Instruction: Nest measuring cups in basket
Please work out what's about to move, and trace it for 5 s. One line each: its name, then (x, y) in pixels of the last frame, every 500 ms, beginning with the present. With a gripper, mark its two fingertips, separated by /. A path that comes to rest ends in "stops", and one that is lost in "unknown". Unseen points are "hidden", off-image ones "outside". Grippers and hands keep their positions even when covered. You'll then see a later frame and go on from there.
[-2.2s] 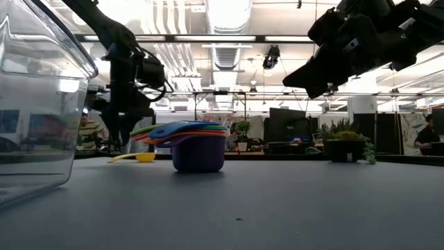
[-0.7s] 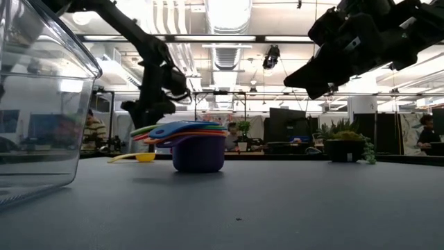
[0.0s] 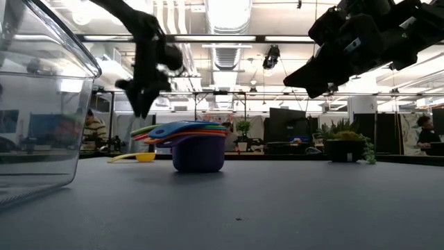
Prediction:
yellow measuring cup: (138, 157) (138, 157) (138, 157) (139, 157) (141, 157) (142, 158) (146, 150) (164, 117) (190, 87) (195, 100) (190, 118)
robot's left gripper: (136, 119)/(141, 120) (127, 118)/(130, 118) (121, 142)/(129, 144) (112, 154)/(130, 162) (116, 159)/(134, 166) (121, 164)/(134, 167) (127, 161)/(134, 163) (138, 126)/(144, 125) (161, 85)/(168, 81) (163, 98)/(173, 95) (163, 104)/(177, 100)
robot's right gripper: (283, 80)/(282, 81) (282, 79)/(282, 80) (281, 76)/(281, 77) (281, 76)/(281, 77) (281, 77)/(281, 78) (281, 77)/(281, 78) (281, 77)/(281, 78) (281, 76)/(281, 77) (277, 63)/(276, 64) (283, 66)/(283, 67) (286, 56)/(285, 57)

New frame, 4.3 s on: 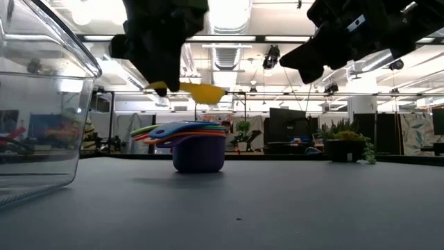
yellow measuring cup: (197, 92) (192, 110) (187, 128) (187, 128) (187, 128) (188, 128) (189, 128) (190, 128) (193, 128) (196, 128) (197, 128)
stack of colorful measuring cups: (191, 144) (191, 144) (191, 144) (191, 144) (191, 144) (191, 144) (191, 144) (191, 144) (190, 145) (199, 145) (205, 145)
robot's left gripper: (163, 93)/(172, 89) (160, 104)/(170, 101) (162, 98)/(178, 93) (174, 51)/(184, 34) (158, 43)/(160, 21) (145, 60)/(147, 42) (135, 102)/(142, 88) (139, 135)/(149, 130) (148, 148)/(159, 148) (157, 149)/(170, 147) (161, 148)/(173, 145)
robot's right gripper: (279, 59)/(278, 60) (288, 63)/(287, 64) (286, 56)/(285, 57) (273, 29)/(271, 30) (214, 60)/(208, 64) (183, 118)/(173, 108) (194, 84)/(185, 82) (218, 102)/(214, 102) (213, 133)/(213, 133) (197, 133)/(197, 133) (196, 127)/(196, 127)

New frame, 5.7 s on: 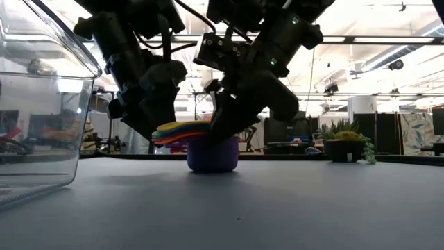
yellow measuring cup: (198, 128) (200, 128) (200, 128) (203, 129) (212, 129) (212, 129) (212, 129) (217, 129) stops
robot's left gripper: (162, 146)/(175, 141) (161, 147)/(174, 143) (158, 139)/(169, 137) (164, 149)/(172, 146) (187, 151)/(195, 145) (174, 111)/(180, 104) (176, 88)/(180, 77) (167, 62)/(167, 49) (165, 75)/(164, 63) (165, 72)/(164, 59) (165, 70)/(164, 57)
robot's right gripper: (200, 148)/(200, 148) (199, 146)/(199, 146) (228, 161)/(228, 161) (229, 155)/(229, 155) (225, 150)/(225, 150) (223, 78)/(223, 78) (201, 104)/(201, 104) (187, 141)/(187, 141) (231, 133)/(231, 133) (236, 92)/(236, 92) (234, 105)/(242, 109)

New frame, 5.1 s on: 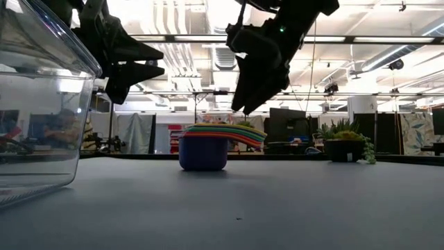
yellow measuring cup: (219, 129) (219, 129) (219, 129) (219, 129) (218, 129) (217, 129) (214, 122) (209, 103) (205, 91) hidden hidden
stack of colorful measuring cups: (211, 145) (211, 145) (211, 145) (211, 145) (211, 145) (209, 145) (206, 139) (201, 121) (188, 93) (166, 52) (144, 11)
robot's left gripper: (165, 71)/(164, 58) (165, 71)/(163, 58) (164, 71)/(161, 58) (164, 73)/(161, 59) (163, 73)/(161, 60) (163, 75)/(160, 62) (153, 70)/(149, 56) (142, 59)/(137, 44) (128, 70)/(123, 53) (127, 53)/(123, 37) (127, 58)/(126, 45)
robot's right gripper: (232, 110)/(242, 113) (223, 118)/(241, 123) (224, 133)/(241, 137) (222, 144)/(240, 148) (226, 157)/(239, 157) (229, 155)/(234, 154) (229, 153)/(233, 153) (226, 128)/(230, 129) (222, 111)/(225, 114) (204, 74)/(206, 81) (182, 17)/(185, 30)

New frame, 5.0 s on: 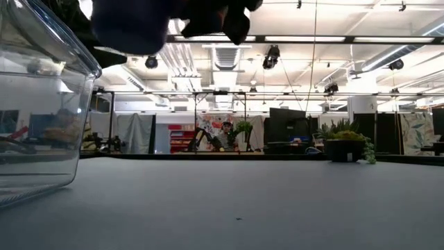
yellow measuring cup: hidden hidden hidden hidden hidden hidden (7, 62) (9, 81) (10, 92) stops
stack of colorful measuring cups: (144, 11) hidden hidden hidden hidden hidden (2, 87) (3, 108) (3, 121) stops
clear plastic basket: (33, 104) (33, 104) (33, 104) (33, 104) (35, 104) (40, 105) (47, 106) stops
robot's left gripper: (127, 58)/(126, 45) (125, 50)/(124, 36) (124, 52)/(123, 39) (122, 53)/(121, 40) (122, 54)/(121, 42) (122, 55)/(121, 42) (122, 55)/(121, 42) (122, 55)/(120, 42) (120, 51)/(116, 36) (117, 27)/(112, 15) (113, 11)/(113, 11)
robot's right gripper: (182, 17)/(185, 30) outside outside outside outside outside outside outside outside outside outside

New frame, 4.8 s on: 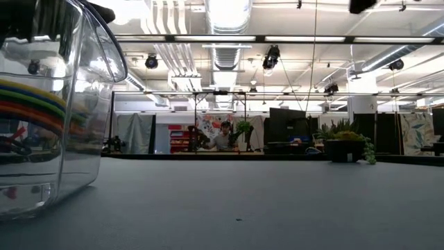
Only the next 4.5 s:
robot's left gripper: (115, 15)/(115, 14) (109, 19)/(109, 19) (105, 35)/(105, 35) (107, 44)/(107, 44) (109, 48)/(109, 48) stops
robot's right gripper: outside outside (377, 18)/(377, 18) (377, 51)/(377, 51) (378, 57)/(378, 57) stops

